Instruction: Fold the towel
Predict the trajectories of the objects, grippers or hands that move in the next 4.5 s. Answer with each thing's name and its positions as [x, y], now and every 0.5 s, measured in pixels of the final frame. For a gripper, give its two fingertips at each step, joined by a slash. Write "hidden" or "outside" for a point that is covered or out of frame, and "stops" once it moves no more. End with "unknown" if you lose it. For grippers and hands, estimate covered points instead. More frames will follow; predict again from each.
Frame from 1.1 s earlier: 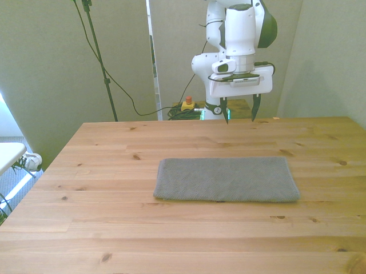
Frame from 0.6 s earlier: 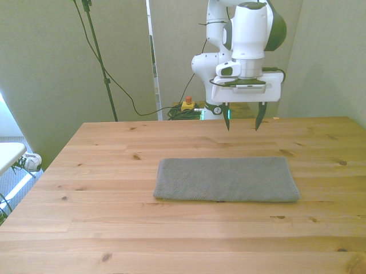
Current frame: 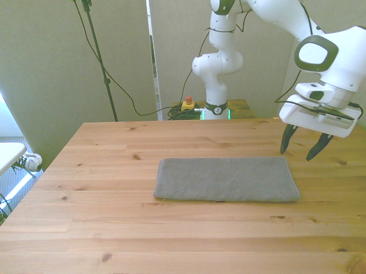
gray towel: [226, 179] [226, 179] [226, 179] [226, 179] [226, 179] [226, 179] [226, 179] [223, 176] [206, 172] [191, 173]
gripper: [282, 151]/[306, 157] [284, 163]/[307, 171] [267, 161]/[287, 173] [267, 163]/[287, 175] [271, 168]/[285, 176] [273, 172]/[280, 176] [277, 174]/[277, 174] [266, 150]/[266, 150] [220, 137]/[220, 137] [179, 149]/[179, 149]

